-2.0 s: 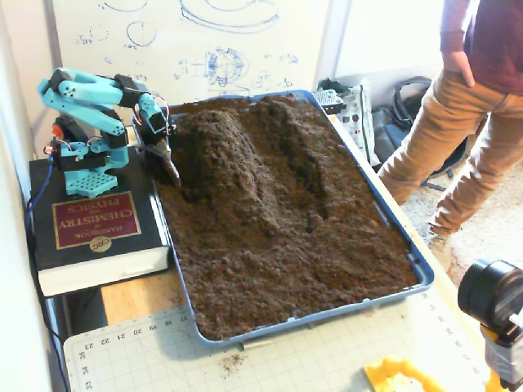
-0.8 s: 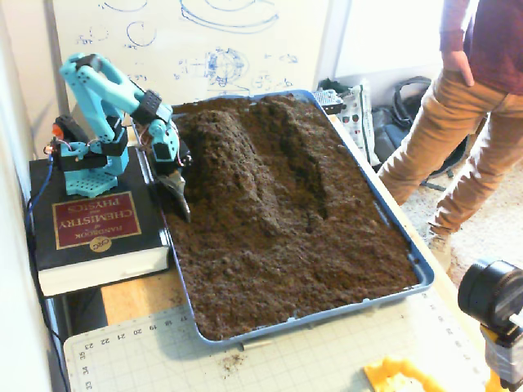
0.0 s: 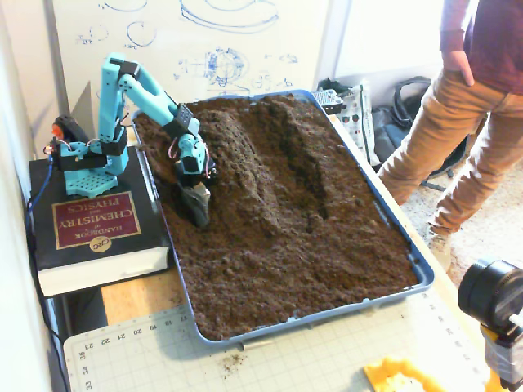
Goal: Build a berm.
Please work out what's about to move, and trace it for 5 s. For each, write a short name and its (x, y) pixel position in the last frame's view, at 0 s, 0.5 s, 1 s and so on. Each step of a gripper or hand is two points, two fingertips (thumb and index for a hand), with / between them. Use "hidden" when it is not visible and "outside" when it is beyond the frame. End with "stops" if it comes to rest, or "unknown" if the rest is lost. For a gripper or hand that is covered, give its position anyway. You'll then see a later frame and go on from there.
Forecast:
brown soil mound: (226, 166) (228, 166) (229, 166) (231, 167) (234, 167) (237, 168) stops
robot gripper with scoop blade: (203, 227)/(208, 219) (203, 228)/(209, 220) (204, 228)/(210, 219) (205, 226)/(211, 218) (207, 221)/(212, 213) (209, 215)/(213, 208) (205, 205)/(208, 197) (197, 190)/(199, 183) (212, 181)/(214, 174) (218, 180)/(220, 173) (218, 172)/(218, 165)

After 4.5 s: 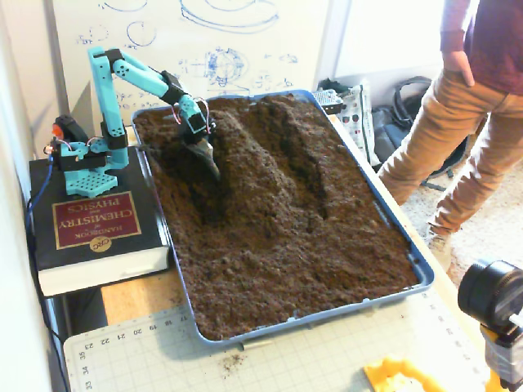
robot gripper with scoop blade: (218, 180)/(220, 173) (218, 172)/(218, 165) (218, 164)/(217, 157) (227, 151)/(225, 144) (250, 131)/(249, 125) (294, 150)/(293, 143) (315, 181)/(313, 172) (307, 207)/(305, 198) (296, 207)/(294, 198) (290, 204)/(289, 196) (282, 196)/(282, 188)

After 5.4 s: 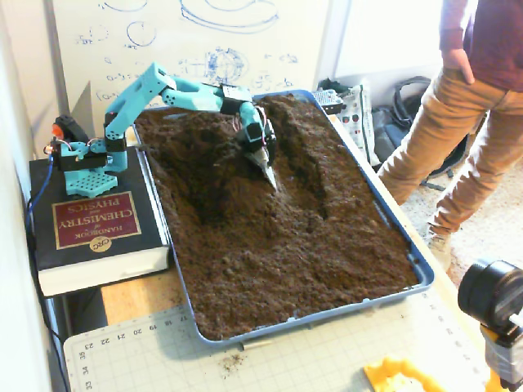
robot gripper with scoop blade: (275, 189)/(275, 181) (293, 174)/(292, 166) (302, 181)/(301, 172) (296, 196)/(295, 187) (279, 197)/(278, 189) (270, 193)/(270, 185) (284, 172)/(284, 164) (276, 169)/(276, 162) (268, 167)/(268, 159) (262, 163)/(262, 156) (260, 159)/(260, 152)

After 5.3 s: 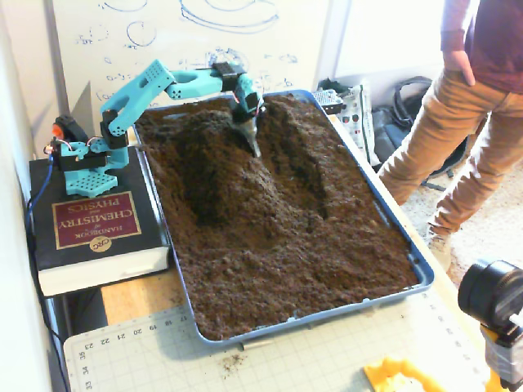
robot gripper with scoop blade: (258, 157)/(259, 149) (278, 175)/(278, 167) (289, 202)/(288, 193) (294, 202)/(293, 193) (300, 202)/(298, 193) (305, 203)/(303, 193) (306, 217)/(305, 207) (290, 216)/(288, 207) (278, 213)/(277, 204) (262, 198)/(262, 190) (243, 177)/(243, 168)

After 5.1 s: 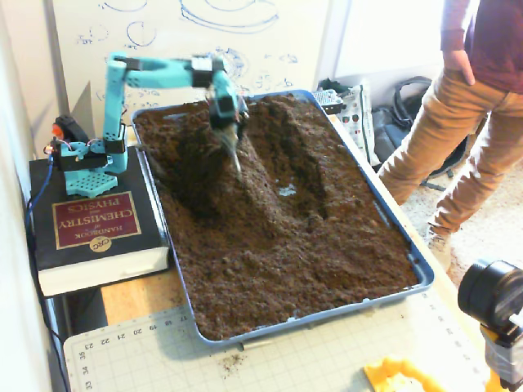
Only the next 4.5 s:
robot gripper with scoop blade: (239, 172)/(239, 164) (220, 182)/(220, 174) (201, 192)/(200, 183) (190, 196)/(189, 188) (184, 193)/(182, 184) (179, 190)/(178, 180) (178, 187)/(177, 178) stops
hand on the left: (461, 72)/(473, 85) (461, 72)/(473, 85) (461, 72)/(473, 85) (461, 72)/(473, 85) (462, 73)/(473, 85) (462, 74)/(474, 87) (441, 84)/(453, 98) (413, 97)/(426, 111) (395, 118)/(407, 133) (384, 144)/(395, 161)
hand on the right: outside outside outside outside outside outside outside (482, 137)/(502, 144) (476, 163)/(495, 174) (465, 207)/(484, 225)

